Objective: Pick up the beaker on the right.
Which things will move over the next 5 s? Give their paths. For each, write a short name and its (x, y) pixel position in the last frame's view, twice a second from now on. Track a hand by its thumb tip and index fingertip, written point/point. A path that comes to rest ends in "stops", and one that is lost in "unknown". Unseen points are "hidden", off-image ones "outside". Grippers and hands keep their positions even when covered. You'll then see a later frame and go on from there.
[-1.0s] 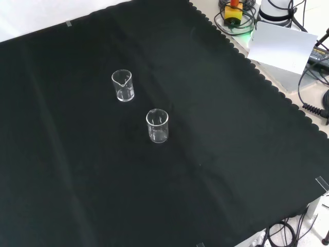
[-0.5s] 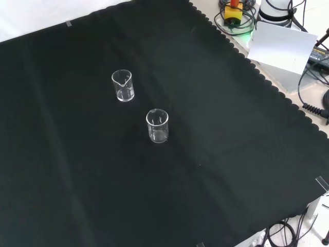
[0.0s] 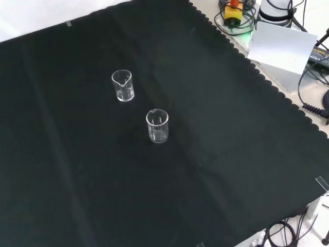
white and black robot hand: outside outside (153, 11)/(121, 3) (151, 32)/(118, 28) (149, 44)/(114, 41) (145, 56)/(111, 54) (141, 63)/(106, 62) (142, 70)/(106, 68) (141, 73)/(104, 69) (138, 76)/(102, 73) (139, 76)/(102, 75)

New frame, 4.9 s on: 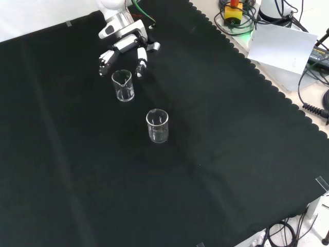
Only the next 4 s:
white and black robot hand: (139, 76)/(101, 75) (140, 80)/(103, 79) (138, 82)/(102, 81) (138, 83)/(102, 83) (137, 85)/(103, 86) (136, 86)/(103, 87) (135, 86)/(103, 88) (135, 87)/(108, 90) (136, 88)/(114, 91)

